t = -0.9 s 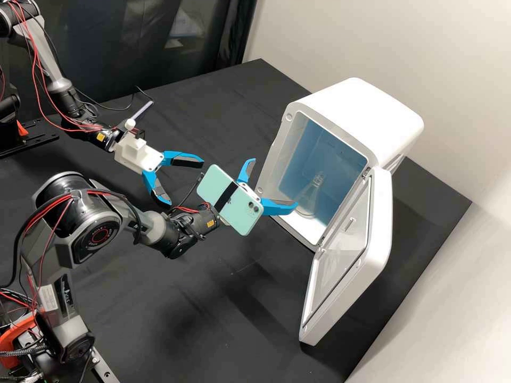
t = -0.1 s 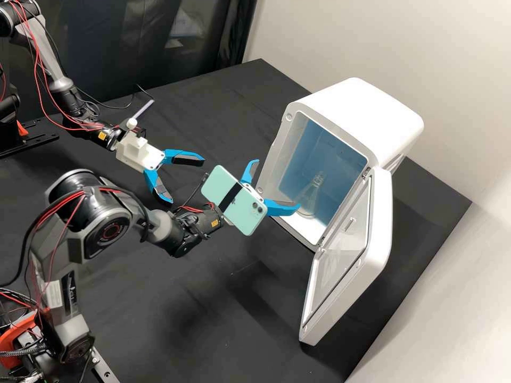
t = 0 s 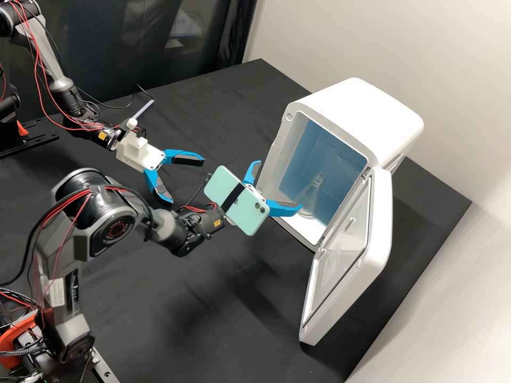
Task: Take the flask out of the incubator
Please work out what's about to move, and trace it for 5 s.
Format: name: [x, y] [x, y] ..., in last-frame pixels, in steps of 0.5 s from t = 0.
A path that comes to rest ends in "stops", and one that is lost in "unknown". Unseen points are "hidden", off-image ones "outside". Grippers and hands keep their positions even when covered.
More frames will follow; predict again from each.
robot's right gripper: [275, 199] [283, 207] [290, 202] [299, 205] [307, 203] [312, 194] [320, 189] [315, 195] [311, 199] [311, 199] [311, 206]

